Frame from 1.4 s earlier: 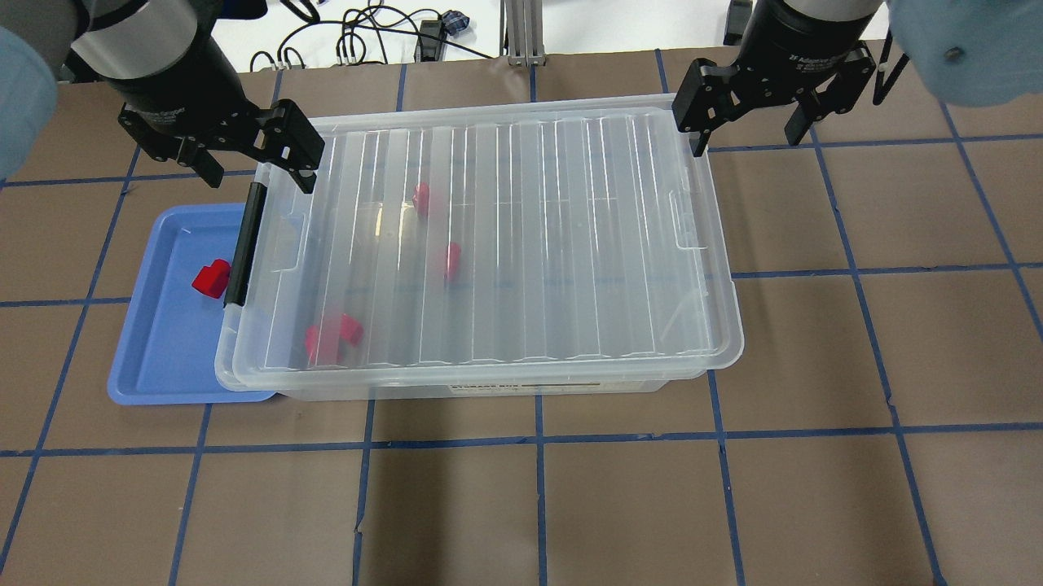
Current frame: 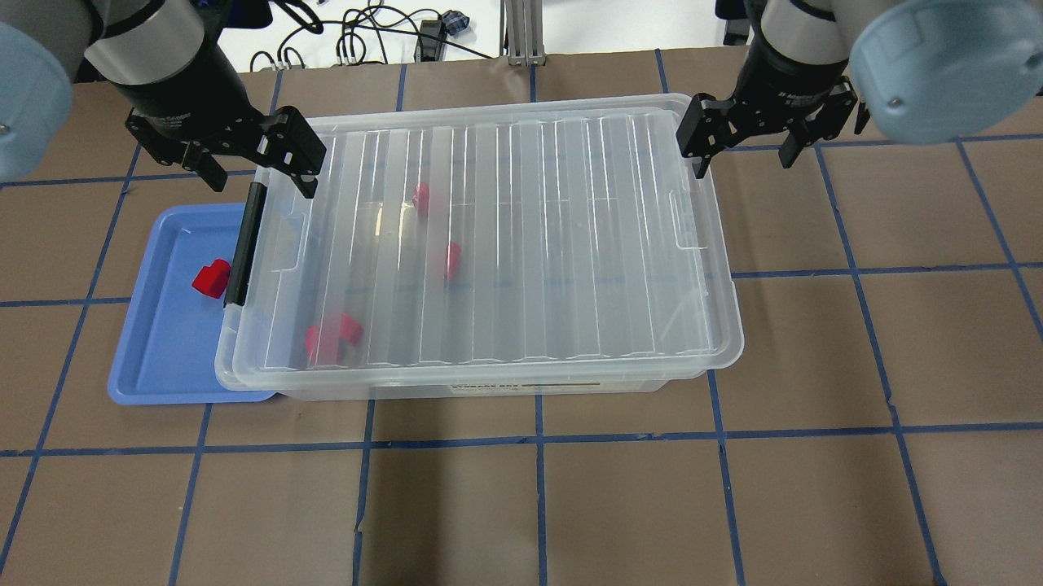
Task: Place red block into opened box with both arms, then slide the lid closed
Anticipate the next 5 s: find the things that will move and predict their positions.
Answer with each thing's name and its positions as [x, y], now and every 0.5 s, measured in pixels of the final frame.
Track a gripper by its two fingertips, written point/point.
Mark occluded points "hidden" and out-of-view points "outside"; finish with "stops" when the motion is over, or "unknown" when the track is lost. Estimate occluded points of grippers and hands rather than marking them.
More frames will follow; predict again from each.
clear plastic lid: [486, 238] [496, 238] [506, 238] [530, 237] [570, 234] [610, 232] [643, 230] stops
red block: [212, 278] [212, 278] [212, 278] [212, 278] [212, 278] [212, 278] [215, 277] [202, 251] [238, 176] [308, 166] [329, 210]
robot's left gripper: [224, 181]/[306, 188] [166, 176]/[240, 186] [115, 185]/[171, 203] [133, 217]/[173, 236] [167, 248]/[203, 266] [184, 272]/[218, 289] [198, 281]/[216, 289] [177, 243]/[191, 250] [192, 157]/[211, 163] [292, 169]/[314, 174] [318, 211]/[339, 214]
robot's right gripper: [694, 185]/[768, 176] [690, 203]/[758, 195] [702, 206]/[768, 198] [737, 205]/[804, 193] [782, 200]/[849, 187] [823, 195]/[891, 180] [857, 197]/[925, 181] [862, 174]/[933, 156] [785, 138]/[865, 122] [729, 150]/[819, 149] [726, 155]/[816, 156]

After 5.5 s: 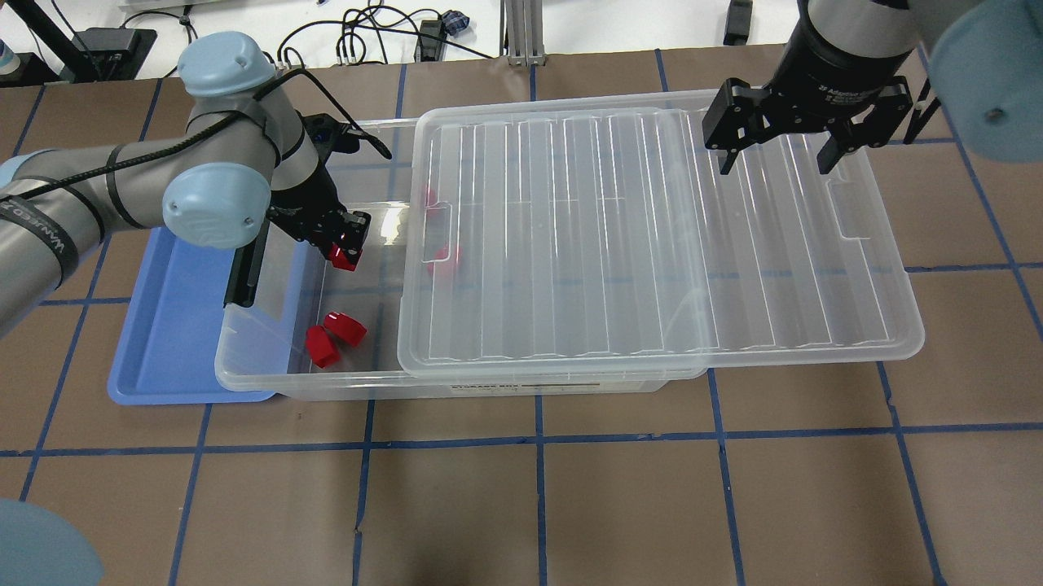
clear plastic lid: [645, 230] [645, 230] [645, 230] [645, 230] [645, 230] [645, 230] [645, 230] [632, 229] [589, 229] [547, 228] [516, 229]
red block: [344, 252] [353, 265] [363, 279] [368, 286] stops
robot's left gripper: [333, 255]/[353, 258] [342, 269]/[362, 271] [322, 244]/[373, 245] [307, 183]/[373, 186] [303, 145]/[381, 153] [222, 147]/[303, 151] [208, 155]/[291, 155] [216, 156]/[299, 159] [223, 154]/[306, 160] stops
robot's right gripper: [727, 164]/[817, 165] [728, 172]/[819, 173] [728, 172]/[819, 173] [751, 169]/[841, 168] [884, 171]/[973, 166] [936, 235]/[1013, 226] [921, 254]/[995, 246] [906, 254]/[977, 246] [865, 233]/[934, 226] [792, 227]/[859, 223] [752, 229]/[819, 222]

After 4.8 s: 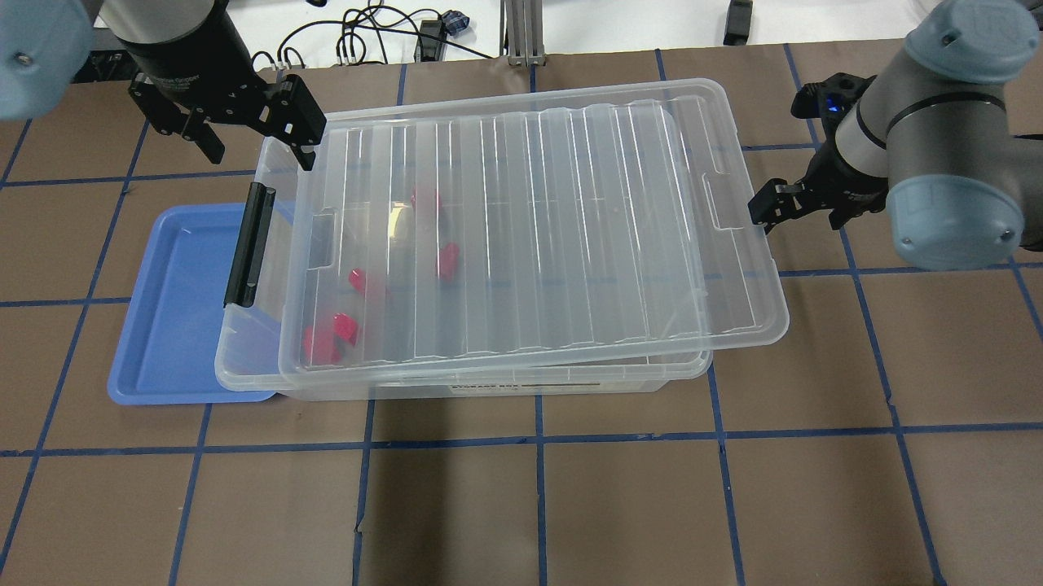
clear plastic lid: [523, 228] [505, 231] [492, 233] stops
robot's left gripper: [224, 158]/[307, 163] [224, 158]/[307, 163] [224, 159]/[308, 164] [224, 159]/[307, 165] [224, 160]/[307, 166] [221, 157]/[305, 162] [212, 156]/[298, 161] [206, 171]/[294, 175] stops
robot's right gripper: [764, 227]/[831, 222] [741, 230]/[808, 220] [734, 230]/[801, 219] [740, 225]/[810, 213] [762, 199]/[842, 186] [754, 200]/[844, 189] [741, 167]/[831, 161] stops

